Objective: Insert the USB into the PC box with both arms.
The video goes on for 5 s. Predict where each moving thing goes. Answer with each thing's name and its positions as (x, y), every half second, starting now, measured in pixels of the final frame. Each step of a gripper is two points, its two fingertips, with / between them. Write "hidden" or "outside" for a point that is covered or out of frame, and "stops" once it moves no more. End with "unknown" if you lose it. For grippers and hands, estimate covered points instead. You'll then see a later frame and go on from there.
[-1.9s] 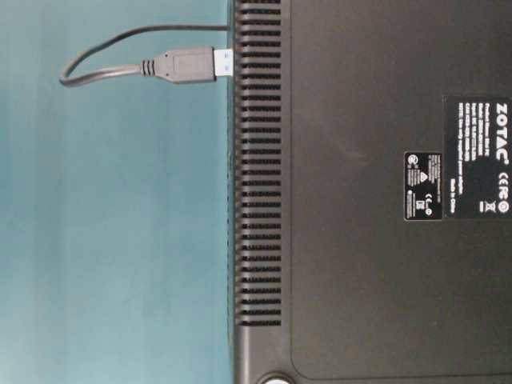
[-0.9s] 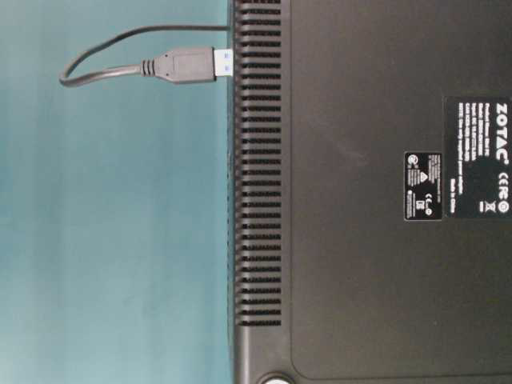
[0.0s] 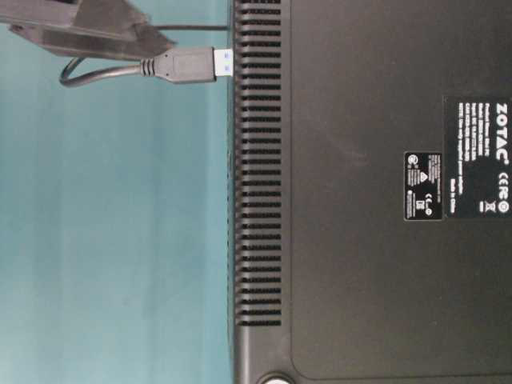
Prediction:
black USB cable plug: (190, 65) (190, 65) (190, 68) (185, 77) (159, 110) (133, 143) (137, 159) (167, 162) (183, 167) (184, 168) (188, 166)
black robot gripper: (147, 20)/(174, 44) (150, 49)/(168, 63) (175, 62)/(185, 82) (174, 79)/(172, 85) (149, 111)/(146, 116) (124, 142)/(120, 147) (130, 158)/(126, 161) (160, 162)/(156, 164) (176, 167)/(172, 168) (177, 168)/(173, 170) (180, 165)/(176, 167)

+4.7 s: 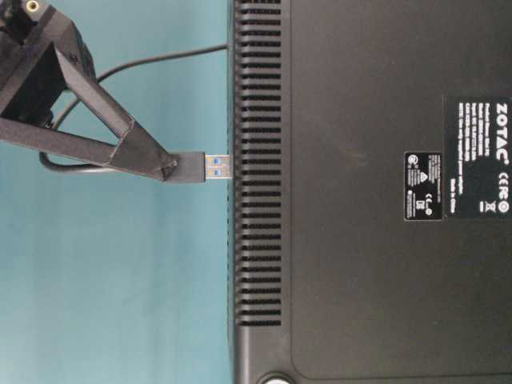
black USB cable plug: (184, 167) (190, 165) (197, 165) (198, 166) (198, 166) (197, 162) (197, 163) (196, 167) stops
black robot gripper: (176, 166)/(172, 169) (182, 164)/(178, 166) (191, 164)/(186, 166) (191, 164)/(187, 166) (191, 165)/(187, 167) (189, 158)/(185, 162) (188, 158)/(184, 162) (187, 163)/(183, 167) (187, 168)/(183, 171) stops

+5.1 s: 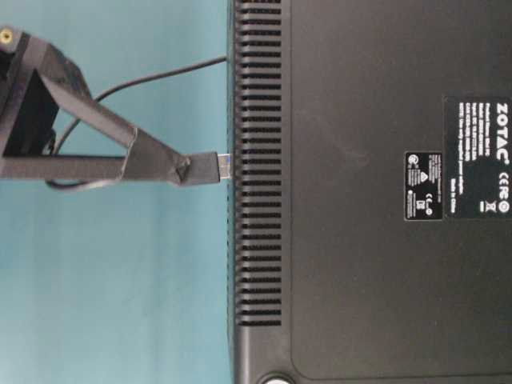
black robot gripper: (190, 167)/(185, 170) (190, 163)/(186, 167) (190, 162)/(187, 166) (193, 157)/(190, 161) (193, 160)/(190, 163) (193, 161)/(190, 164) (191, 161)/(188, 163) (156, 155)/(161, 150) (151, 170)/(157, 161) (162, 169)/(166, 163) (172, 169)/(174, 164)

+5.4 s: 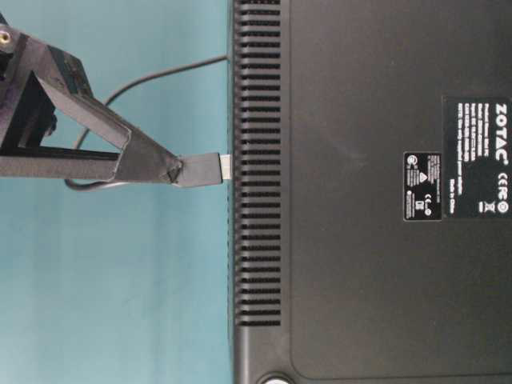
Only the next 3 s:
black robot gripper: (181, 169)/(181, 166) (183, 165)/(184, 162) (186, 161)/(187, 159) (188, 158)/(189, 156) (189, 160)/(190, 159) (186, 159)/(190, 154) (178, 109)/(183, 102)

